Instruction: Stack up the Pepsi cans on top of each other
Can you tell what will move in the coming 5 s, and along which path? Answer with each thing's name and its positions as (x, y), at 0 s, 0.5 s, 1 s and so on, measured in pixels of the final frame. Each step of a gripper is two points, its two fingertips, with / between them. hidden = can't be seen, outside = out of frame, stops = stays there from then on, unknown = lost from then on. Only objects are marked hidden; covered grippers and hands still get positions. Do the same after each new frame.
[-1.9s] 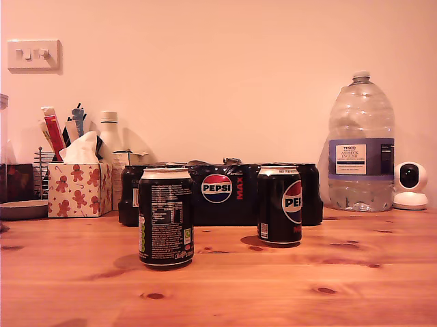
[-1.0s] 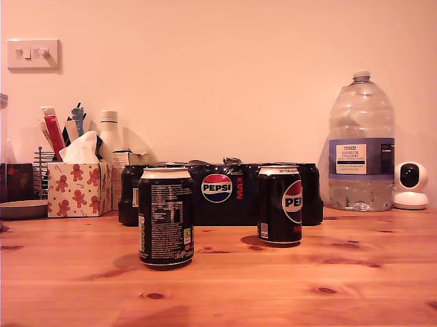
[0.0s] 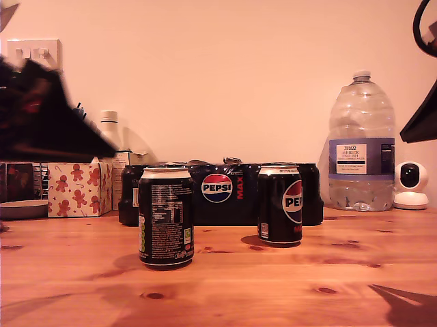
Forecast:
black Pepsi Max can with nutrition label: (166, 218) (166, 218) (166, 218) (166, 218) (166, 218) (166, 218) (166, 218) (173, 220) (190, 225) (203, 228) (208, 230)
left gripper: (115, 153)/(109, 151) (152, 172)/(139, 167) (174, 183)/(156, 177) (186, 190)/(164, 183) (195, 195)/(171, 188) (195, 195)/(171, 188) (195, 195)/(171, 188) (206, 196)/(179, 190) (234, 201)/(197, 193) (251, 211)/(210, 202) (250, 222)/(213, 211)
right gripper: (401, 136)/(406, 140) (394, 142)/(399, 147) (367, 139)/(381, 144) (326, 129)/(357, 136) (290, 126)/(333, 134) (270, 151)/(312, 157) (258, 175)/(300, 178) (257, 191)/(301, 192) stops

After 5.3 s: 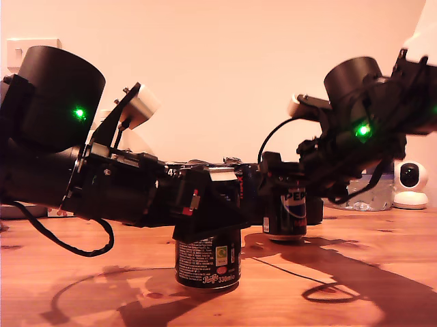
black Pepsi Max can with logo: (285, 202) (280, 187) (285, 171) (296, 106) (275, 80) (254, 53) (241, 39) (229, 45) (219, 65) (213, 86) (207, 108)
left gripper: (250, 222)/(213, 211) (256, 198)/(209, 191) (256, 133)/(212, 136) (207, 92)/(181, 101) (177, 91)/(157, 97) (147, 90)/(134, 94) (116, 84)/(107, 87) (94, 84)/(88, 86) (84, 87)/(79, 89) (77, 89)/(72, 91) (69, 90)/(64, 92)
right gripper: (259, 193)/(304, 193) (256, 176)/(300, 178) (260, 159)/(305, 162) (268, 102)/(316, 104) (244, 67)/(296, 77) (220, 33)/(276, 49) (205, 14)/(262, 33) (192, 23)/(248, 41) (182, 44)/(239, 60) (176, 65)/(233, 81) (170, 87)/(228, 102)

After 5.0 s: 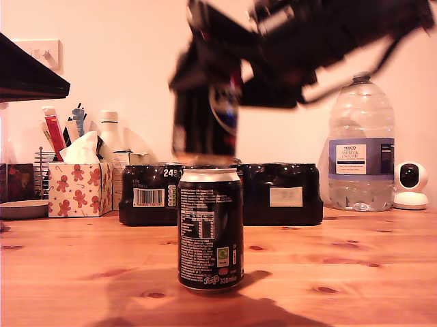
left gripper: (69, 90)/(64, 92) (68, 95)/(63, 96) (68, 97)/(63, 99) (68, 97)/(63, 99) (68, 97)/(63, 99) (67, 100)/(62, 102) (66, 104)/(61, 105) (66, 105)/(61, 106) (63, 97)/(59, 98) (56, 79)/(52, 81) (33, 83)/(29, 85)
right gripper: (170, 87)/(228, 102) (172, 94)/(231, 109) (173, 95)/(231, 110) (172, 95)/(231, 110) (171, 97)/(231, 110) (168, 90)/(231, 104) (165, 81)/(232, 98) (172, 46)/(232, 65) (207, 4)/(248, 22) (264, 13)/(288, 22) (339, 42)/(346, 47)

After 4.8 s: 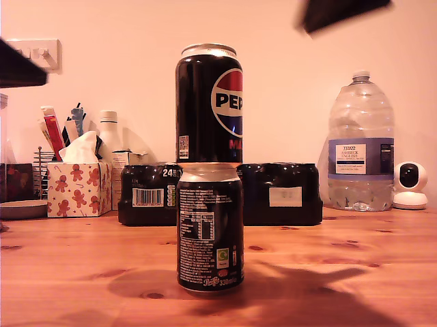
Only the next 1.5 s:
left gripper: (46, 78)/(42, 80) (18, 96)/(14, 97) (13, 120)/(8, 121) (11, 108)/(7, 109)
right gripper: (297, 26)/(307, 32) (391, 62)/(395, 66) (432, 76)/(436, 80) outside

